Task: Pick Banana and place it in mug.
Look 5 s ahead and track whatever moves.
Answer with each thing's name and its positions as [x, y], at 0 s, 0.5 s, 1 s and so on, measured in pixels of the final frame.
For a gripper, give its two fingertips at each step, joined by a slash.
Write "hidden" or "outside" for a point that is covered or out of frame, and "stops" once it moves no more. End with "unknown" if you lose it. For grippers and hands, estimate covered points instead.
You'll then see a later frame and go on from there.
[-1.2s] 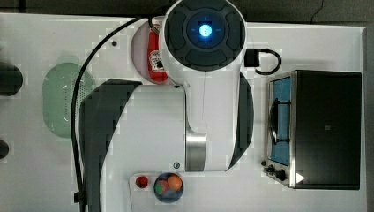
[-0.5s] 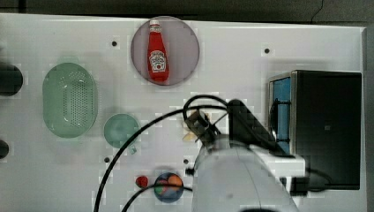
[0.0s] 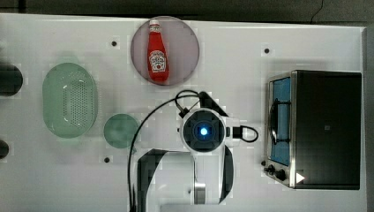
peeled yellow toy banana: hidden hidden hidden hidden [202, 108] [203, 110] [172, 116] [137, 122] [121, 127] [133, 130] [125, 131]
gripper: [211, 140]/[191, 119] [208, 137]/[191, 117] [201, 142]/[185, 125] [201, 132]/[192, 123] [201, 125]/[195, 118] [202, 128]/[194, 119] [176, 140]/[166, 129] [96, 152]/[87, 143] [110, 140]/[104, 131] [125, 152]/[118, 141] [117, 151]/[103, 127]

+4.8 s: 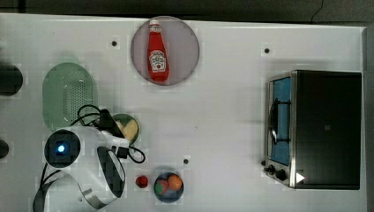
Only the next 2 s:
gripper: [118, 153]/[106, 132] [114, 140]/[99, 114] [163, 141]/[145, 107] [232, 152]/[211, 113] [235, 152]/[213, 115]

